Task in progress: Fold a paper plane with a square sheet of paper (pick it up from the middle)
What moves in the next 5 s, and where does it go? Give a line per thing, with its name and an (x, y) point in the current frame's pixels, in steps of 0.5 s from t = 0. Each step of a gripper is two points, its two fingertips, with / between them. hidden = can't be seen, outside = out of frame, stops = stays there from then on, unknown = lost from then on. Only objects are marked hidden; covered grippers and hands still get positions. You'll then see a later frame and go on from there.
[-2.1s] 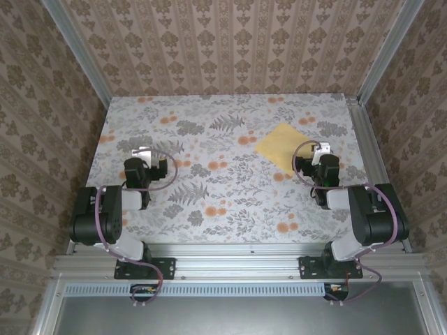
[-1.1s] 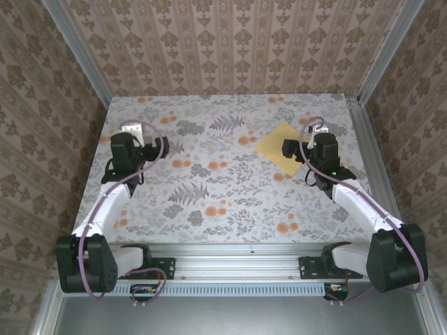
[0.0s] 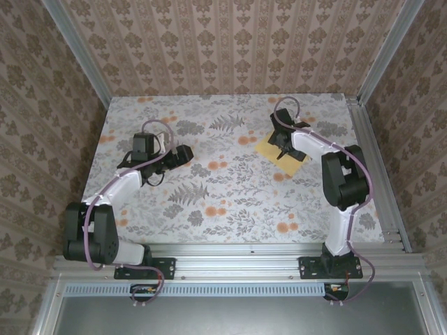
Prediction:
yellow square paper sheet: (287, 149) (282, 153) (277, 157) (272, 161) (257, 175) (251, 181) stops
robot's left gripper: (173, 163)/(191, 154) (173, 162)/(191, 154) (176, 162)/(193, 155) (175, 163)/(193, 156) (173, 166)/(192, 158) (175, 167)/(193, 160) (175, 167)/(193, 160) (175, 168)/(194, 161) (176, 169)/(195, 162) (177, 167)/(196, 160) (182, 169)/(201, 163)
robot's right gripper: (279, 142)/(299, 154) (277, 147)/(296, 157) (269, 149)/(290, 158) (259, 162)/(281, 167) (243, 189)/(264, 184) (241, 179)/(263, 176) (241, 172)/(264, 176) (239, 177)/(261, 179) (234, 179)/(256, 176) (235, 176)/(257, 175) (238, 179)/(258, 178)

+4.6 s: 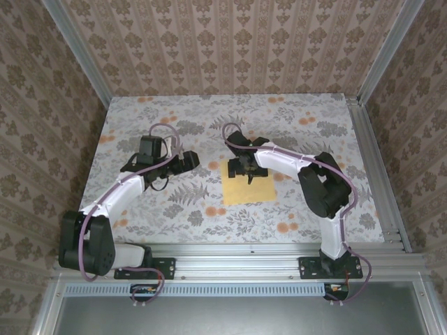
yellow square paper sheet: (248, 179) (248, 179) (248, 179) (247, 179) (246, 179) (242, 177) (239, 179) (235, 181) stops
robot's left gripper: (178, 168)/(196, 161) (182, 169)/(202, 164) (183, 169)/(202, 164) (183, 170)/(202, 164) (183, 170)/(202, 165) (173, 167)/(193, 161) (174, 161)/(192, 154) (202, 174)/(217, 170) (219, 185)/(227, 184) (223, 192)/(228, 191) (223, 191)/(228, 190)
robot's right gripper: (235, 174)/(258, 174) (238, 180)/(258, 179) (238, 181)/(256, 180) (238, 180)/(252, 179) (242, 178)/(249, 178) (232, 167)/(236, 167) (223, 163)/(225, 165) (233, 178)/(236, 179) (235, 181)/(239, 183) (235, 181)/(240, 183) (238, 174)/(247, 177)

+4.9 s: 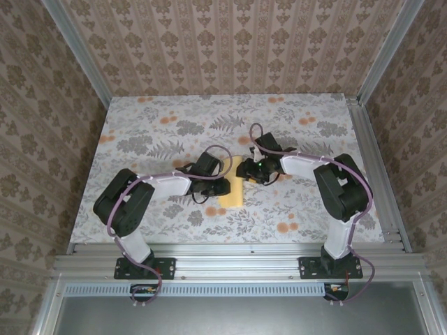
robot's left gripper: (223, 191)/(228, 190) (224, 190)/(228, 190) (224, 187)/(230, 186) (219, 177)/(224, 177) (218, 187)/(223, 186) (219, 189)/(224, 188) (219, 188)/(224, 188) (221, 188)/(226, 187) (225, 188)/(231, 187) stops

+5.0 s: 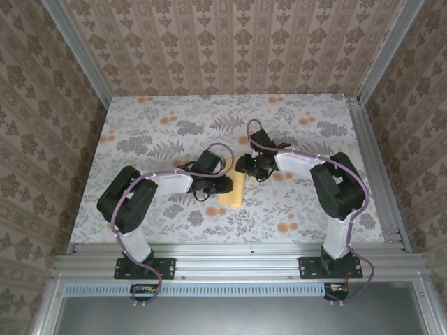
robot's right gripper: (238, 170)/(249, 174) (243, 173)/(246, 175) (239, 179)/(240, 180) (245, 183)/(246, 183) (246, 182)/(247, 183) (245, 185)/(245, 186) (249, 188)/(250, 189) (250, 187)/(251, 187) (246, 194)/(247, 194) (249, 198)/(250, 198) (241, 189)/(242, 189)

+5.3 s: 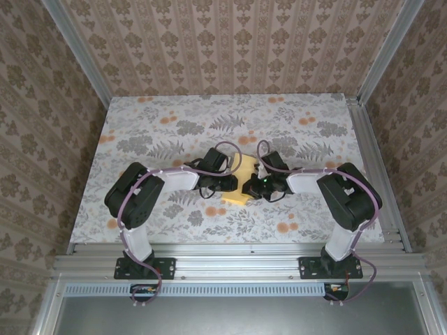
robot's right gripper: (241, 194)/(242, 194) (245, 202)/(246, 202) (244, 199)/(245, 199) (243, 205)/(244, 206) (248, 192)/(249, 193) (244, 178)/(245, 178) (246, 180)/(246, 180) (251, 177)/(251, 177) (255, 172)/(255, 172) (243, 173)/(243, 173) (249, 170)/(249, 170)

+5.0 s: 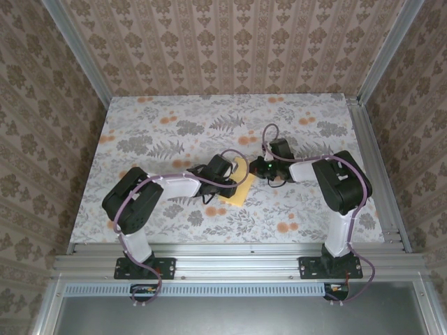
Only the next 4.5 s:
robot's left gripper: (226, 188)/(231, 190) (223, 189)/(229, 191) (223, 189)/(229, 191) (223, 189)/(229, 191) (222, 190)/(228, 192) (223, 190)/(229, 192) (228, 192)/(234, 194) (228, 192)/(236, 193) (215, 193)/(227, 194) (217, 206)/(231, 204)
robot's right gripper: (249, 170)/(249, 170) (257, 165)/(257, 165) (247, 167)/(248, 167) (247, 170)/(248, 170) (252, 166)/(253, 166) (258, 164)/(259, 164) (255, 180)/(259, 183) (251, 185)/(255, 188) (246, 185)/(250, 187) (246, 185)/(249, 186)

